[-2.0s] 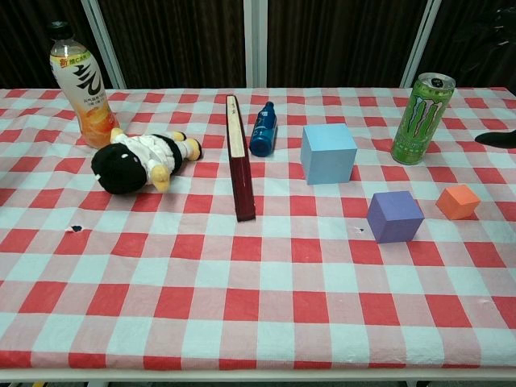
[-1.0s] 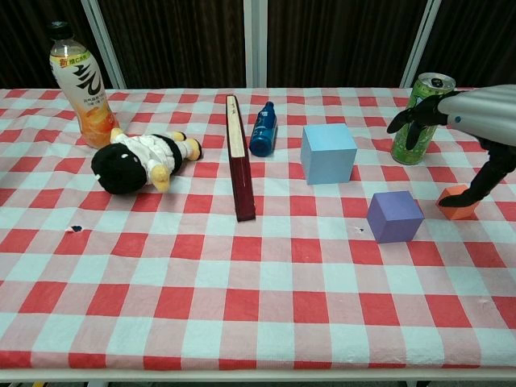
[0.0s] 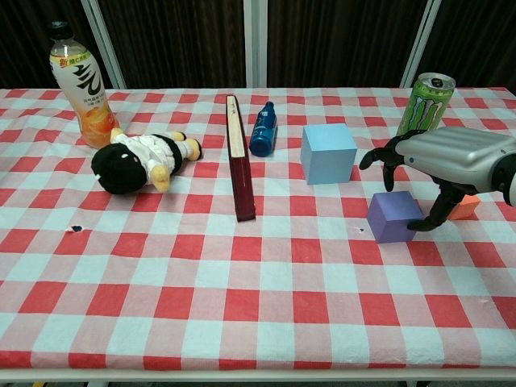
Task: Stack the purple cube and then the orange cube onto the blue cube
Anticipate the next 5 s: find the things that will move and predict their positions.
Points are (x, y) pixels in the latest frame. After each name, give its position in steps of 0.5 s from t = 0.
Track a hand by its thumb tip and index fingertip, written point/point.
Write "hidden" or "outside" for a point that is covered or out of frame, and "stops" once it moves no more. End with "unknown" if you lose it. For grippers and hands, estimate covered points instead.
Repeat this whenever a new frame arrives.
purple cube: (394, 217) (393, 210) (378, 131) (350, 122) (339, 115) (339, 118) (335, 124) stops
five-fingered robot hand: (408, 227)/(361, 168) (400, 219)/(355, 159) (386, 139)/(341, 76) (358, 127)/(315, 72) (347, 118)/(303, 69) (347, 122)/(302, 73) (344, 128)/(299, 80) (353, 125)/(298, 62) (447, 131)/(387, 48) (506, 204)/(447, 143) (489, 211)/(439, 156)

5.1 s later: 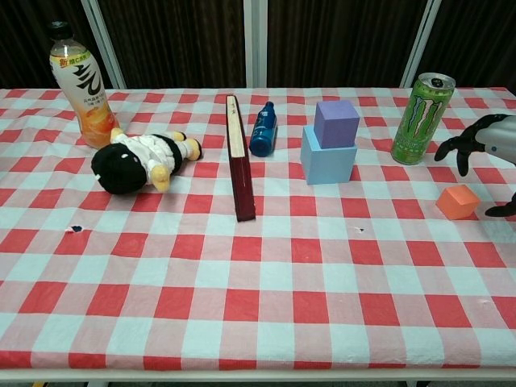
orange cube: (458, 202) (458, 202) (458, 202) (460, 199) (446, 157) (422, 91) (367, 68) (348, 84) (343, 94) (341, 98) (340, 99)
five-fingered robot hand: (485, 213)/(437, 159) (469, 214)/(424, 164) (464, 212)/(422, 168) (462, 207)/(423, 165) (447, 164)/(413, 115) (423, 97)/(395, 35) (366, 73)/(336, 23) (346, 88)/(315, 48) (341, 98)/(310, 61) (339, 101)/(310, 65) (347, 99)/(311, 61)

